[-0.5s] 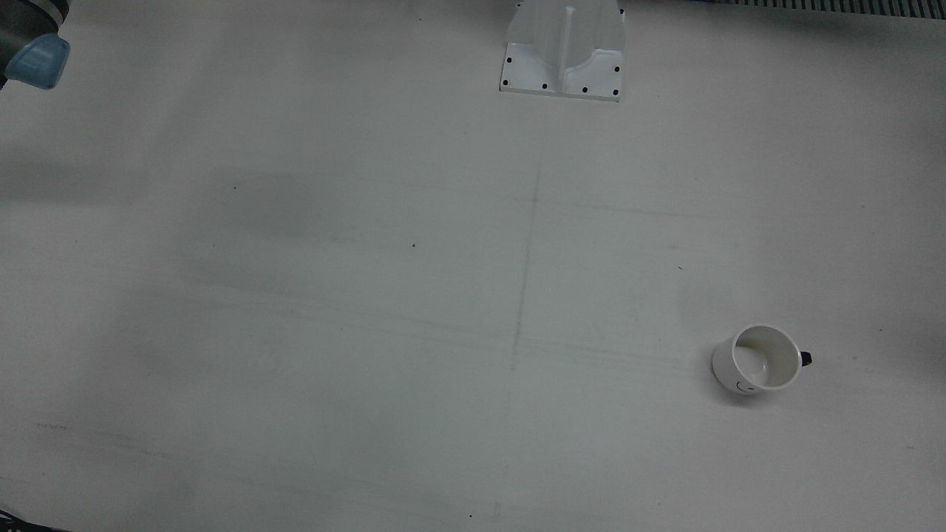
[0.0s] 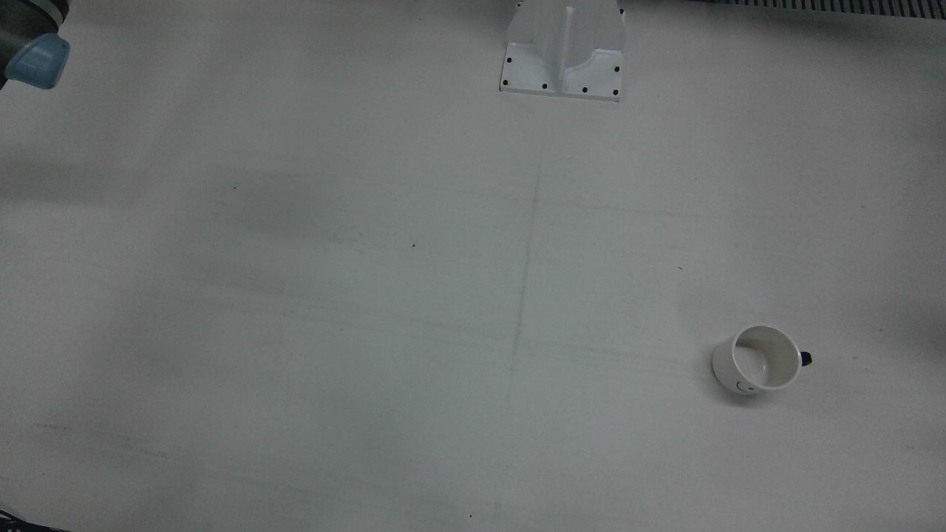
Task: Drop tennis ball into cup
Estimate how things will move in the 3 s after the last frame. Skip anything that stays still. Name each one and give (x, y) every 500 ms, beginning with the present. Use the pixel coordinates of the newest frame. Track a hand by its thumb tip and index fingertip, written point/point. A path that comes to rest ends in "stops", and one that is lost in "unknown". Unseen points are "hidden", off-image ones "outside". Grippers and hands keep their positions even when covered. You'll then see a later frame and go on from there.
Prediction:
yellow tennis ball: hidden hidden (820, 345) (785, 338) (775, 348) (765, 357) (757, 365)
robot hand: outside outside (810, 313)/(772, 338) (778, 306)/(745, 328) outside outside outside

